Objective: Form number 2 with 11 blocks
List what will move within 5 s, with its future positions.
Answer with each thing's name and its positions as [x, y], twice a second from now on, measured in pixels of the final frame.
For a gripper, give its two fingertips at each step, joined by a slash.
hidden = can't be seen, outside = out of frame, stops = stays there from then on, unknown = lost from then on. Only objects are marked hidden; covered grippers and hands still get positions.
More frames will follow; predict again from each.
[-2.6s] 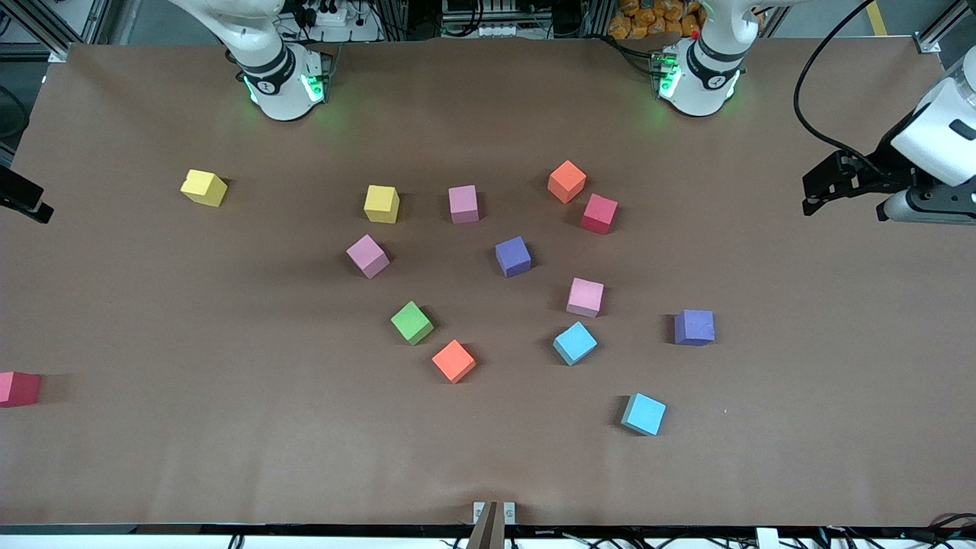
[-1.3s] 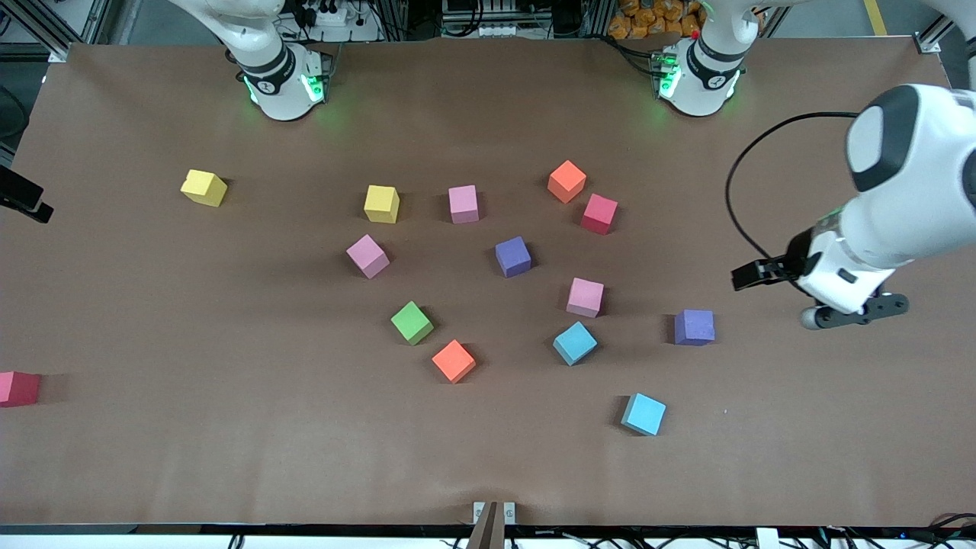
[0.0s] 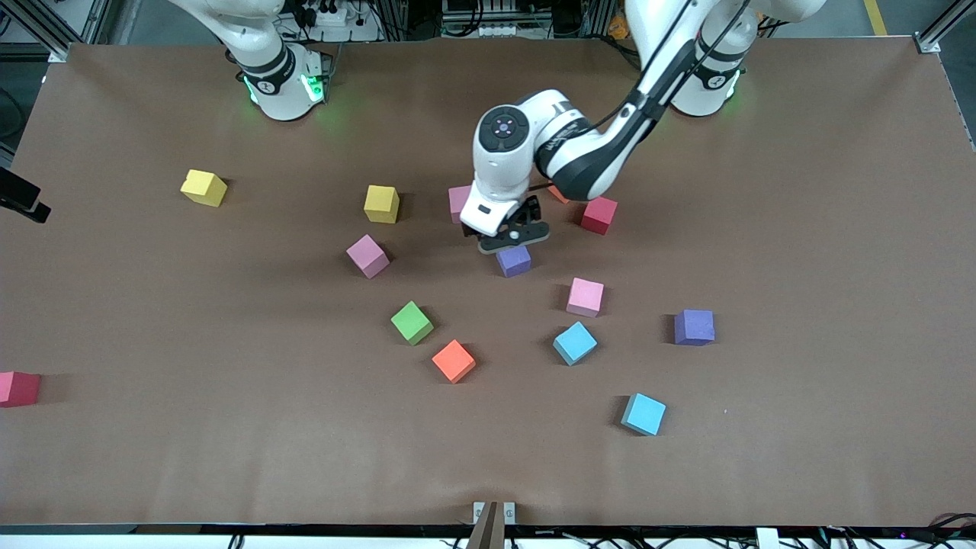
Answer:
pink block: [464, 203] hidden hidden hidden hidden hidden hidden hidden [444, 180] stops
robot's left gripper: [480, 238]/[521, 227] [459, 220]/[498, 214] [450, 213]/[487, 209] [442, 215]/[480, 211] [441, 213]/[479, 209] [449, 215]/[479, 209] [458, 213]/[477, 200] [452, 202]/[461, 183] [453, 189]/[455, 169] stops
robot's right gripper: outside/[45, 217] outside/[46, 217] outside/[46, 217] outside/[47, 217] outside/[46, 217] outside/[46, 217] outside/[46, 217] outside/[46, 217] outside/[48, 217] outside/[59, 214] [139, 204]/[203, 206]

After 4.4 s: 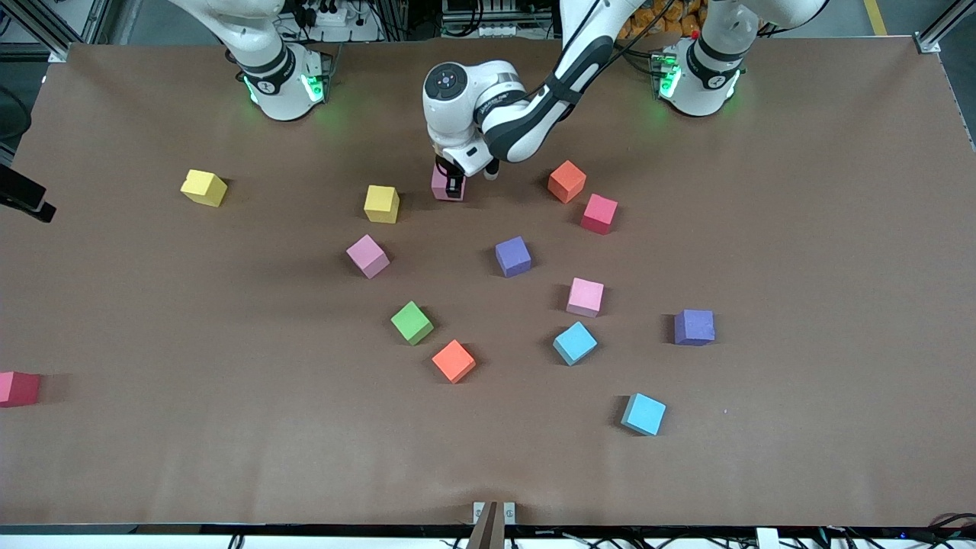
robot's left gripper: [456, 193]/[458, 174] [456, 190]/[459, 171] [457, 190]/[459, 171] [457, 191]/[460, 166] [460, 187]/[463, 161] [472, 213]/[480, 187] [501, 268]/[521, 246] [500, 279]/[525, 262] [499, 277]/[523, 260] [499, 275]/[524, 258] [505, 263]/[530, 246]
robot's right gripper: outside/[51, 216] [114, 203]/[179, 206] [214, 217]/[269, 216] [276, 206]/[321, 207] [323, 207]/[361, 211] [351, 202]/[387, 207] [368, 191]/[404, 196] [357, 198]/[393, 202] [364, 203]/[396, 206] [369, 208]/[391, 209] [379, 197]/[401, 196]

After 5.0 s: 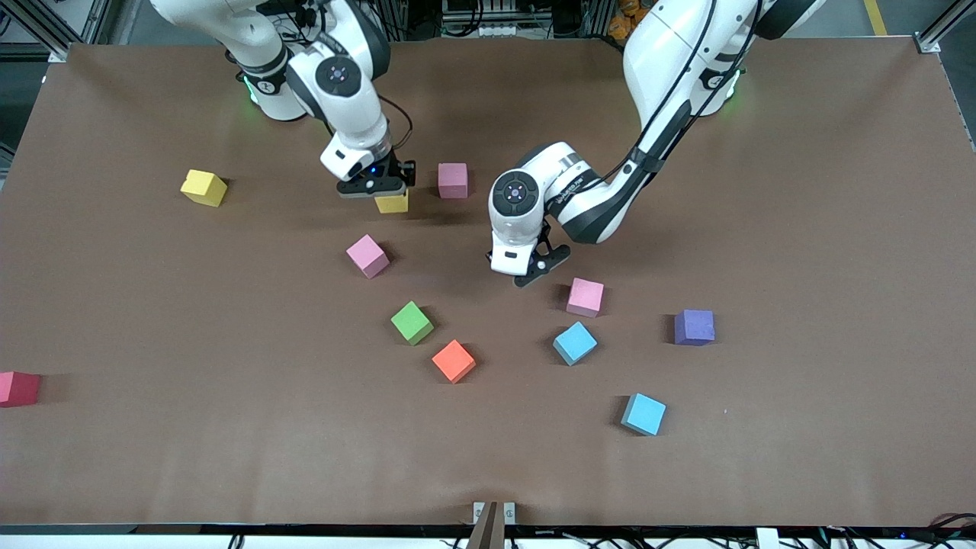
yellow block: [392, 195] [411, 177] [435, 164] [457, 172] [473, 184] [478, 178] [483, 172] [484, 170] [482, 173] stops
purple block: hidden hidden hidden hidden [544, 281] [558, 281] [571, 282] stops
robot's left gripper: [505, 262]/[530, 246] [502, 261]/[527, 244] [507, 261]/[530, 245] [511, 263]/[527, 247] [556, 297]/[562, 275] [579, 296]/[582, 272] [576, 292]/[579, 268] stops
robot's right gripper: [379, 195]/[402, 194] [395, 177]/[418, 169] [427, 165]/[443, 148] [451, 179]/[458, 159] [478, 199]/[480, 178] [493, 184]/[491, 164] [486, 180]/[485, 161] [484, 178]/[484, 159] [484, 184]/[484, 164] stops

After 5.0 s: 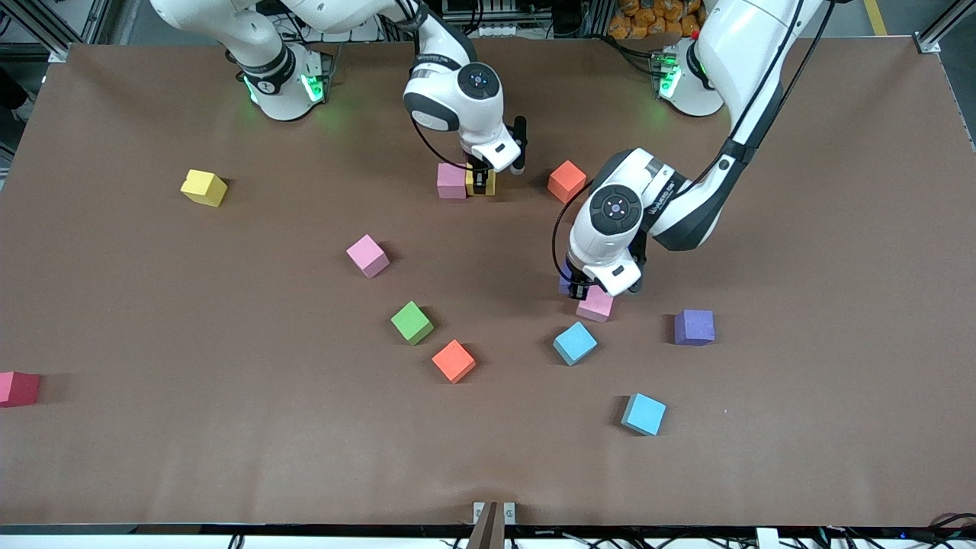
purple block: [575, 279] [565, 260] [555, 240] [544, 221] [532, 202] [519, 182] [513, 175] stops
robot's left gripper: [573, 289]/[576, 266] [569, 284]/[573, 261] [562, 255]/[564, 232] [544, 231]/[542, 208] [516, 187]/[513, 166] [516, 187]/[513, 166] [506, 177]/[505, 157] [510, 185]/[509, 165] [508, 188]/[507, 167] stops
robot's right gripper: [481, 191]/[482, 168] [478, 202]/[481, 169] [461, 216]/[469, 181] [454, 214]/[463, 178] [391, 249]/[410, 212] [330, 284]/[359, 249] [335, 277]/[365, 247] [348, 264]/[379, 238] [355, 259]/[384, 234] [362, 260]/[386, 239] [367, 262]/[384, 245]

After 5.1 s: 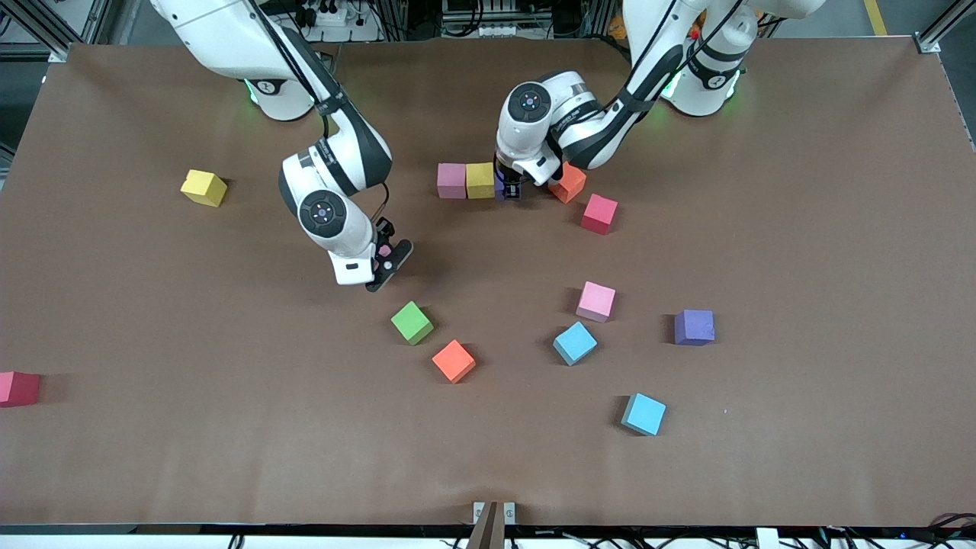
pink block: [374, 252] hidden hidden hidden hidden [400, 226] [416, 221] [451, 210] [491, 200] [508, 203] [508, 206]
robot's left gripper: [507, 194]/[506, 174] [505, 193]/[505, 173] [507, 192]/[506, 167] [508, 191]/[508, 165] [511, 190]/[510, 162] [512, 182]/[512, 154] [522, 180]/[523, 152] [589, 249]/[590, 217] [635, 296]/[637, 263] [689, 340]/[686, 307] [694, 350]/[691, 317]
robot's right gripper: [367, 265]/[383, 246] [374, 255]/[387, 232] [382, 240]/[391, 215] [386, 229]/[399, 206] [388, 233]/[404, 212] [387, 234]/[407, 216] [391, 237]/[413, 223] [438, 216]/[462, 207] [480, 203]/[503, 201] [500, 200]/[523, 199] [499, 204]/[522, 203]

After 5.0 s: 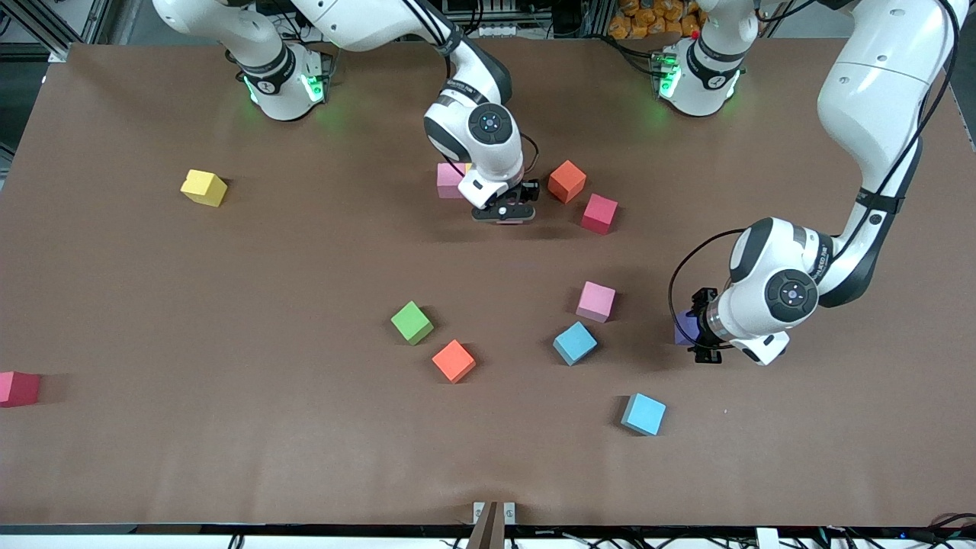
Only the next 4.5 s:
purple block: [694, 326] [696, 326] [698, 326] [698, 324] [698, 322] [698, 322] [702, 323] [677, 323] [651, 322] hidden
robot's left gripper: [693, 350]/[691, 317] [696, 347]/[693, 315] [703, 345]/[701, 312] [708, 340]/[705, 308] [702, 336]/[700, 304] [700, 336]/[699, 309] [703, 337]/[702, 312] [685, 340]/[694, 317] [657, 335]/[673, 315] [599, 294]/[622, 282]
robot's right gripper: [498, 204]/[521, 203] [496, 205]/[519, 204] [496, 205]/[518, 204] [496, 205]/[518, 204] [495, 205]/[518, 204] [494, 203]/[517, 202] [494, 203]/[517, 202] [484, 201]/[521, 200] [485, 205]/[524, 205] [468, 206]/[508, 206]

